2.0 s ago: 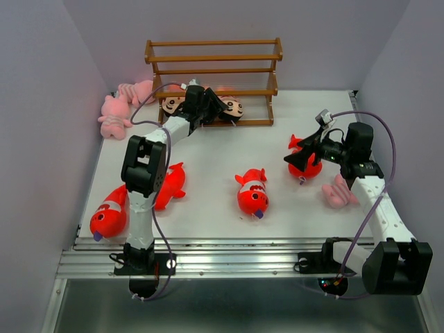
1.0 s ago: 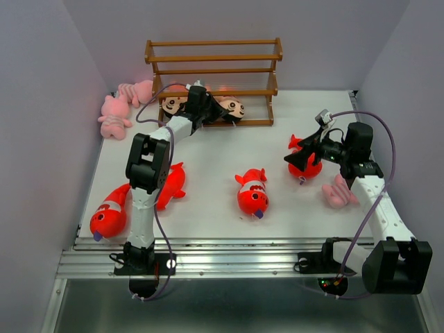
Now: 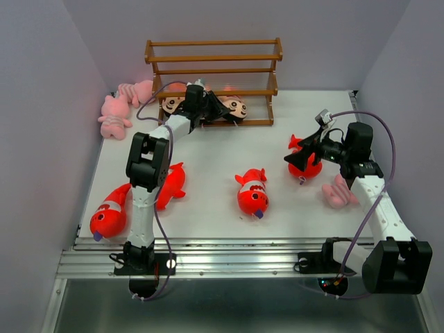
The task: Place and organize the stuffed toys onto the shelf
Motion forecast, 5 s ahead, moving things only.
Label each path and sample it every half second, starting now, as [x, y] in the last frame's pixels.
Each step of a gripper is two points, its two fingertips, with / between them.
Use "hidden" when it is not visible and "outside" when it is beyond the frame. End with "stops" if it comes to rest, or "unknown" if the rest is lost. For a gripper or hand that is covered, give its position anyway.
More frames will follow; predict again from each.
red shark plush: [253, 193] [253, 193] [253, 193] [253, 193] [253, 193] [253, 193] [257, 176] [265, 148] [274, 158] [277, 160] [270, 165]
robot's left gripper: [226, 113]/[230, 111] [220, 116]/[229, 110] [205, 113]/[217, 110] [161, 132]/[184, 137] [154, 140]/[178, 144] [151, 140]/[176, 143] [171, 142]/[192, 151] [226, 160]/[240, 169] [254, 155]/[270, 163] [259, 161]/[272, 167] [267, 168]/[267, 168]
robot's right gripper: [284, 156]/[297, 143] [284, 156]/[297, 143] [284, 160]/[296, 145] [284, 180]/[286, 161] [260, 207]/[253, 184] [253, 196]/[252, 191] [261, 164]/[261, 163] [271, 144]/[271, 143] [278, 156]/[279, 155] [279, 158]/[279, 157] [277, 169]/[281, 149]

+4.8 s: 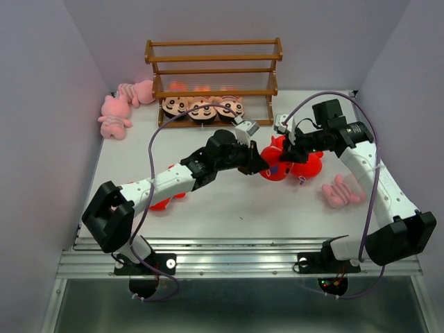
red shark plush: [275, 160] [261, 172] [217, 136] [201, 117] [193, 105] [185, 93] [177, 80] [175, 78] [174, 76] stops
robot's left gripper: [267, 165]/[268, 165] [253, 179]/[253, 179] [211, 151]/[211, 151] [195, 130]/[195, 130] [183, 104]/[183, 104] [177, 97]/[177, 97] [174, 89]/[174, 89] [169, 85]/[169, 85] [164, 86]/[165, 85] [160, 89]/[168, 81] [156, 96]/[165, 86]
robot's right gripper: [279, 159]/[279, 157] [276, 162]/[285, 140] [279, 160]/[295, 145] [280, 167]/[296, 155] stops

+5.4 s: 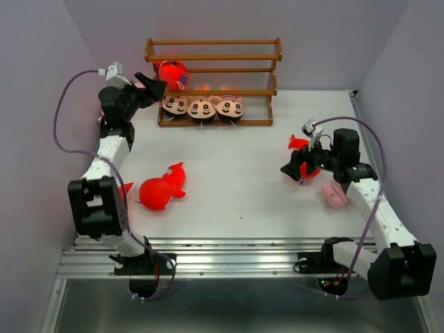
robot's left gripper: [150, 88]/[166, 82] [141, 75]/[157, 69] [168, 83]/[181, 75] [168, 85]/[177, 77] [171, 82]/[172, 81] [161, 88]/[162, 88] [165, 86]/[165, 86] [166, 86]/[166, 86] [159, 95]/[168, 90] [147, 92]/[160, 85] [134, 100]/[151, 94]

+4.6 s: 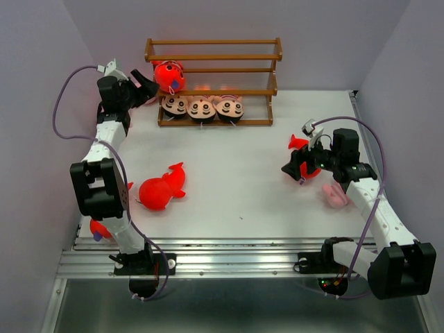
red shark plush: [305, 159] [305, 159] [305, 159] [305, 159] [306, 157] [293, 152] [280, 170] [272, 184] [275, 182] [273, 188] [245, 174]
robot's left gripper: [145, 93]/[159, 85] [129, 104]/[148, 99] [140, 147]/[160, 146] [141, 151]/[161, 151] [148, 151]/[168, 153] [180, 158]/[195, 164] [244, 175]/[258, 193] [262, 177]/[272, 201] [270, 186]/[273, 195] [269, 194]/[269, 194] [238, 182]/[238, 182]
robot's right gripper: [282, 167]/[297, 154] [282, 168]/[297, 154] [281, 189]/[285, 170] [295, 168]/[310, 150] [303, 164]/[311, 156] [300, 156]/[300, 156] [286, 175]/[286, 175] [283, 183]/[283, 183] [279, 186]/[279, 186] [277, 198]/[277, 181] [279, 187]/[280, 158]

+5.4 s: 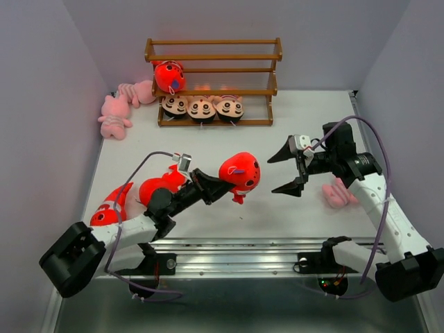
red shark plush: [240, 175] [242, 167] [244, 158] [245, 150] [246, 149] [250, 158] [257, 168] [260, 173] [262, 176] [262, 180] [237, 173]
robot's left gripper: [235, 181]/[235, 181] [245, 178]/[245, 178] [235, 164]/[235, 164] [243, 158]/[243, 158] [244, 157]/[244, 157] [218, 153]/[223, 165] [218, 147]/[233, 161] [242, 174]/[255, 184] [249, 178]/[260, 185] [253, 183]/[253, 183] [225, 182]/[225, 182]
robot's right gripper: [270, 190]/[267, 162] [260, 185]/[259, 157] [259, 176]/[263, 151] [251, 172]/[251, 151] [252, 161]/[252, 161] [257, 166]/[257, 166] [272, 167]/[272, 167] [276, 166]/[276, 166] [278, 168]/[278, 167] [278, 173]/[278, 170] [273, 173]/[283, 147]

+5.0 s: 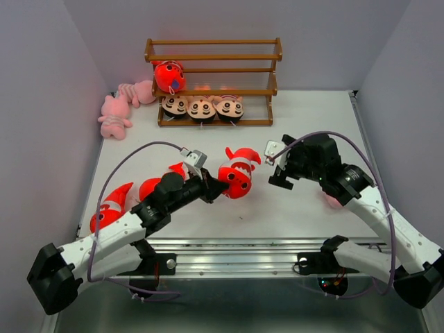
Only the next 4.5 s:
red shark plush: [237, 173] [208, 142] [203, 105] [205, 96] [206, 87] [206, 80] [205, 77] stops
robot's left gripper: [228, 183]/[228, 183] [200, 156]/[200, 156] [196, 118]/[196, 118] [204, 104]/[204, 104] [204, 97]/[204, 97] [202, 91]/[202, 91] [201, 81]/[201, 81] [200, 81]/[200, 81] stops
robot's right gripper: [273, 174]/[282, 148] [279, 173]/[296, 156] stops

